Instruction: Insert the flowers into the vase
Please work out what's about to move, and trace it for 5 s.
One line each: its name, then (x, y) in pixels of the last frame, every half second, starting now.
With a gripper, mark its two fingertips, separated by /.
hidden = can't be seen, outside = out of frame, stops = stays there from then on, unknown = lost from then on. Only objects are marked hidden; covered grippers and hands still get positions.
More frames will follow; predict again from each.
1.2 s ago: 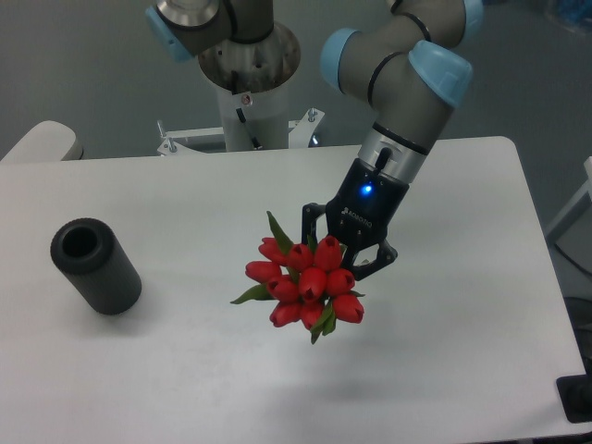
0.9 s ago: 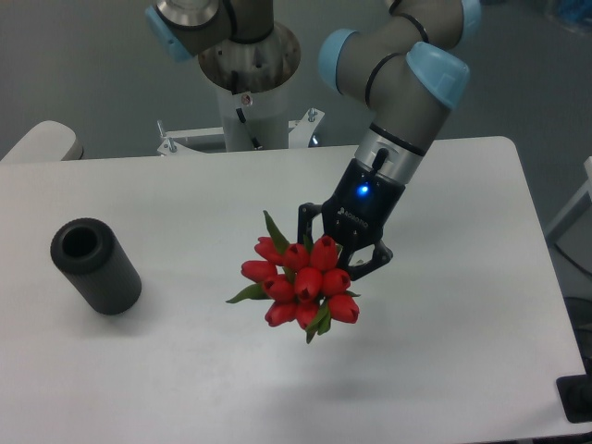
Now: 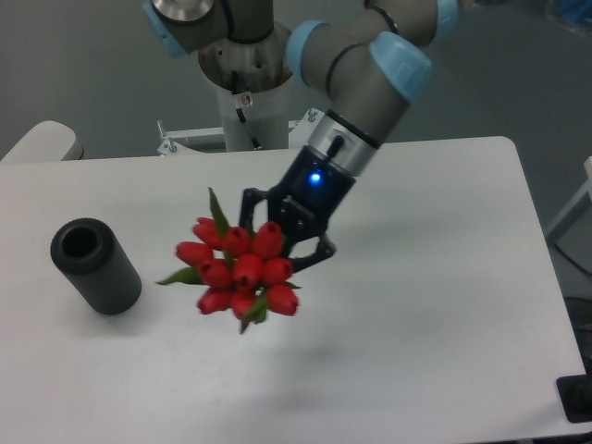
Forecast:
red tulip bouquet: (239, 267) (155, 252) (74, 198) (37, 157) (16, 137) (12, 139) (21, 161) (34, 185) (47, 209) (58, 231) (53, 236)
gripper: (258, 286)/(240, 273) (182, 273)/(164, 257) (95, 239)/(82, 219) (33, 191)/(24, 168) (1, 169)/outside outside (16, 197)/(12, 176) (36, 227)/(32, 207) (54, 241)/(48, 216) (80, 260)/(64, 205) (105, 262)/(87, 209)

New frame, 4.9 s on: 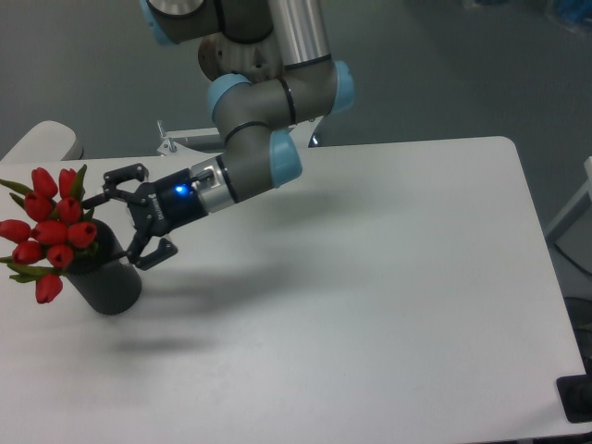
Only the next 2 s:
gripper: (100, 261)/(82, 208) (201, 264)/(169, 219) (339, 257)/(289, 224) (422, 262)/(366, 237) (460, 259)/(407, 228)

